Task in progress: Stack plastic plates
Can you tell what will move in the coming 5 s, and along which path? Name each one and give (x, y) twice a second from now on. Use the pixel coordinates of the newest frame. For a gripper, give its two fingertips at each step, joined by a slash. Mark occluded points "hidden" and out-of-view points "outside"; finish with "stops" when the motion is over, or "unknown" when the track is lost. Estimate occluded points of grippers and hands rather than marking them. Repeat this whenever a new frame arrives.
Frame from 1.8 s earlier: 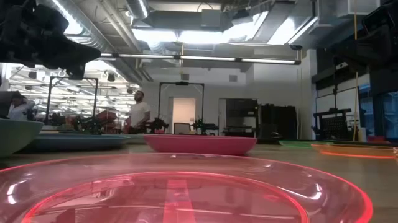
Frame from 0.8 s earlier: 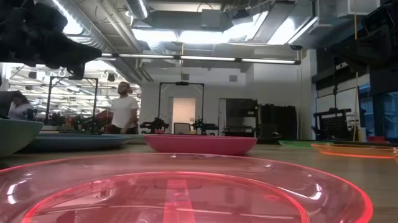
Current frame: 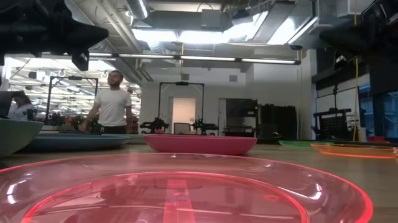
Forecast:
green opaque plate: (7, 138) (7, 138) (7, 138) (7, 138) (7, 138) (7, 138) (12, 136) (20, 132) (28, 129) (41, 138) (47, 121)
translucent pink plate: (174, 197) (174, 197) (174, 197) (174, 197) (174, 197) (174, 197) (187, 197) (209, 197) (231, 197) stops
robot's left gripper: (108, 33)/(108, 33) (122, 35)/(122, 35) (121, 12)/(121, 12) (115, 3)/(115, 3) (111, 0)/(111, 0) (112, 3)/(112, 3) (112, 3)/(112, 3) (112, 4)/(112, 4) (112, 4)/(112, 4) outside outside
robot's right gripper: (323, 32)/(322, 32) (307, 40)/(307, 40) (242, 48)/(242, 48) (140, 44)/(140, 45) (53, 71)/(66, 83) (26, 93)/(54, 116) (30, 123)/(59, 141) (58, 142)/(60, 142) (66, 129)/(67, 129) (92, 99)/(92, 99) (110, 84)/(110, 84)

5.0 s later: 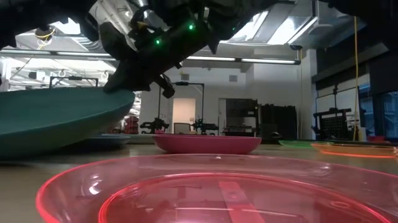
green opaque plate: (47, 121) (48, 123) (50, 125) (51, 127) (48, 128) (48, 128) (49, 129) (49, 129) (49, 129) (50, 129) (54, 129)
pink opaque plate: (207, 144) (207, 144) (207, 144) (207, 144) (207, 144) (207, 144) (207, 144) (201, 136) (150, 103) (96, 95) (69, 114)
robot's left gripper: outside outside outside outside outside (125, 1)/(125, 1) (132, 3)/(131, 2) outside outside outside outside
robot's right gripper: (110, 84)/(110, 84) (126, 75)/(126, 75) (123, 99)/(123, 99) (120, 99)/(127, 102) (167, 64)/(169, 67) (223, 113)/(219, 112) (237, 141)/(231, 136) (217, 143)/(216, 142) (155, 87)/(155, 87) (69, 75)/(69, 75) (60, 87)/(63, 88)

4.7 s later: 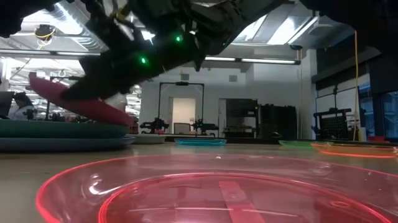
pink opaque plate: (81, 102) (61, 123) hidden hidden hidden hidden hidden hidden hidden hidden hidden
beige opaque plate: (137, 139) (137, 139) (137, 139) (137, 139) (137, 139) (137, 139) (135, 133) (130, 102) (81, 101) hidden hidden
robot's left gripper: outside outside (138, 15)/(138, 12) (158, 72)/(161, 70) (156, 115)/(161, 116) (149, 140)/(154, 142) (149, 141)/(149, 141) (142, 98)/(142, 98) (89, 93)/(89, 93) (95, 90)/(93, 87) (168, 80)/(169, 68)
robot's right gripper: (64, 86)/(65, 86) (54, 86)/(64, 87) (178, 71)/(177, 72) (256, 73)/(253, 76) (266, 78)/(261, 83) (277, 85)/(272, 87) (264, 84)/(262, 84) (259, 79)/(258, 79) (243, 62)/(241, 63) (247, 63)/(242, 65) (298, 58)/(283, 65)

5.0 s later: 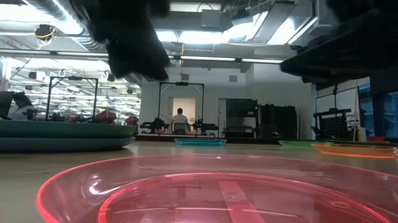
translucent pink plate: (231, 197) (227, 193) (224, 190) (215, 148) (201, 101) (204, 144) (208, 181) (208, 181) (211, 184) (194, 147) (177, 111)
robot's left gripper: (168, 80)/(169, 68) (199, 146)/(205, 141) (201, 153)/(208, 153) (197, 145)/(203, 146) (182, 168)/(183, 169) (189, 138)/(189, 138) (189, 134)/(192, 133) (175, 154)/(178, 153) (176, 162)/(177, 160) (179, 159)/(179, 159) (176, 88)/(176, 88)
robot's right gripper: (298, 58)/(283, 65) (314, 54)/(296, 62) (315, 53)/(297, 62) (315, 53)/(297, 62) (312, 54)/(295, 62) (310, 58)/(294, 65) (310, 58)/(294, 66) (311, 61)/(295, 69) (308, 62)/(293, 69) (305, 63)/(292, 70) (305, 63)/(291, 70)

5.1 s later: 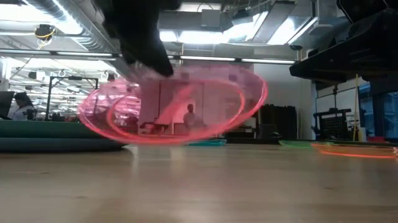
translucent pink plate: (173, 103) (144, 79) (92, 97) (71, 113) hidden hidden hidden hidden hidden hidden hidden
translucent blue plate: (200, 142) (200, 142) (200, 142) (200, 142) (200, 142) (200, 142) (200, 142) (200, 142) (200, 139) (189, 123) (137, 103)
robot's left gripper: (172, 74)/(172, 74) (140, 55)/(140, 55) (95, 71)/(95, 71) (76, 100)/(76, 101) (76, 99)/(77, 103) (167, 73)/(169, 71) (187, 126)/(188, 129) (195, 140)/(196, 143) (193, 147)/(194, 148) (202, 109)/(203, 109) (164, 68)/(164, 68)
robot's right gripper: (305, 63)/(291, 70) (303, 64)/(290, 70) (303, 67)/(291, 73) (304, 68)/(291, 74) (301, 69)/(289, 75) (301, 69)/(289, 75) (298, 70)/(287, 76) (295, 77)/(286, 80) (291, 92)/(284, 93) stops

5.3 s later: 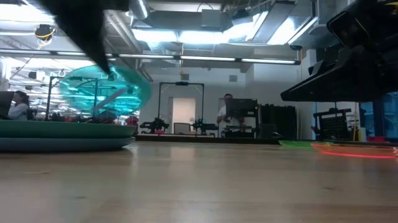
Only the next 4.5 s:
translucent orange plate: (358, 151) (358, 151) (358, 151) (358, 151) (358, 151) (358, 151) (352, 144) (299, 140) (272, 150) (272, 151)
robot's left gripper: (111, 74)/(111, 74) (65, 109)/(64, 110) (114, 71)/(110, 70) (164, 95)/(160, 92) (176, 87)/(175, 83) (188, 76)/(183, 72) (182, 74)/(174, 68) (178, 70)/(175, 62) (197, 60)/(195, 54) (228, 91)/(226, 91)
robot's right gripper: (289, 94)/(282, 95) (288, 89)/(281, 91) (276, 73)/(274, 77) (263, 106)/(263, 107) (287, 90)/(281, 92) (341, 137)/(340, 138) (344, 154)/(343, 151) (309, 134)/(309, 134) (295, 146)/(292, 147) (310, 107)/(289, 117)

